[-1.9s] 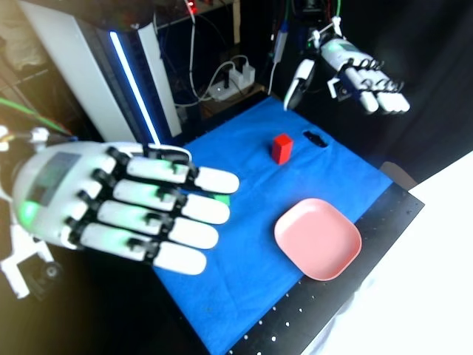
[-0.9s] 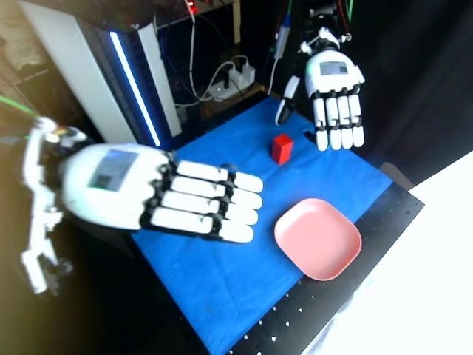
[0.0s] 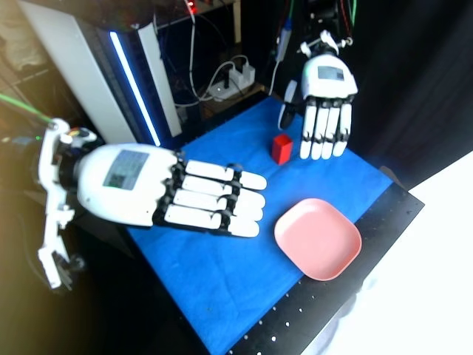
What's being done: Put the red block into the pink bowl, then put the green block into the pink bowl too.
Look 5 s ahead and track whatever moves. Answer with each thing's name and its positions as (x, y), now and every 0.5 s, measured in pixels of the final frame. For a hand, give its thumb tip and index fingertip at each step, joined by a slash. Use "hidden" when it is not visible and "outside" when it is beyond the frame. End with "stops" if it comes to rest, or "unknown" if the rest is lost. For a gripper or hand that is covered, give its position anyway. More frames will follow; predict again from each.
red block: (282, 149) (282, 149) (280, 151) (279, 153) (281, 153) (289, 154) (300, 158) (311, 162) (322, 167) (325, 182) (319, 200)
left robot hand: (205, 174)/(265, 183) (206, 175)/(265, 185) (206, 175)/(265, 186) (207, 175)/(266, 186) (208, 175)/(267, 186) (210, 175)/(268, 186) (212, 175)/(270, 185) (214, 174)/(271, 184) (218, 173)/(274, 182) (222, 173)/(279, 181) (224, 171)/(280, 177)
right robot hand: (281, 128)/(304, 157) (280, 135)/(296, 164) (277, 142)/(288, 168) (279, 143)/(285, 165) (286, 142)/(285, 162) (293, 143)/(291, 162) (303, 146)/(303, 167) (312, 149)/(314, 170) (323, 153)/(327, 175) (326, 167)/(329, 191) (324, 180)/(333, 207)

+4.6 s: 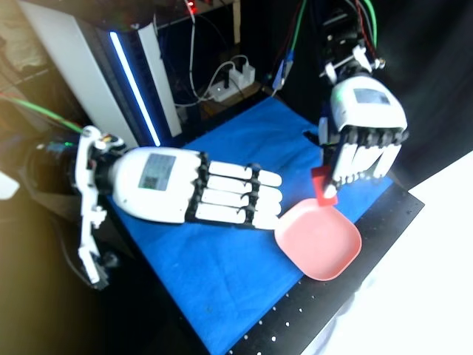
red block: (324, 186) (318, 203) (314, 227) (312, 238) stops
left robot hand: (223, 172)/(280, 180) (225, 170)/(280, 176) (228, 175)/(277, 179) (226, 181)/(266, 187) (221, 186)/(248, 195) (218, 188)/(234, 197) (215, 190)/(226, 198) (221, 193)/(233, 201) (237, 197)/(250, 206) (254, 206)/(267, 215) (278, 214)/(290, 223)
right robot hand: (326, 171)/(328, 195) (323, 182)/(335, 210) (330, 178)/(339, 192) (332, 176)/(339, 183) (330, 176)/(335, 184) (329, 177)/(333, 184) (327, 177)/(331, 185) (323, 176)/(327, 183) (315, 174)/(318, 180) (303, 170)/(304, 176) (289, 166)/(290, 172)

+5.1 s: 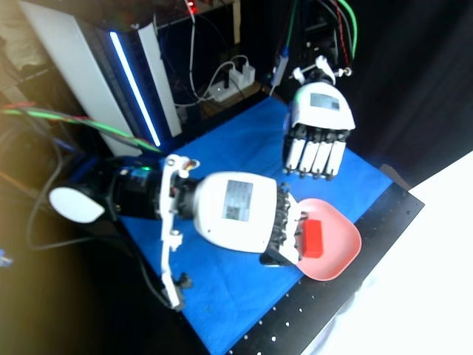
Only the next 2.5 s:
left robot hand: (282, 215)/(295, 224) (293, 217)/(305, 225) (298, 225)/(309, 233) (299, 223)/(315, 231) (299, 207)/(333, 208) (299, 192)/(352, 186)
right robot hand: (286, 166)/(287, 172) (275, 159)/(273, 166) (268, 153)/(265, 160) (272, 150)/(269, 158) (287, 148)/(286, 155) (302, 145)/(303, 152)

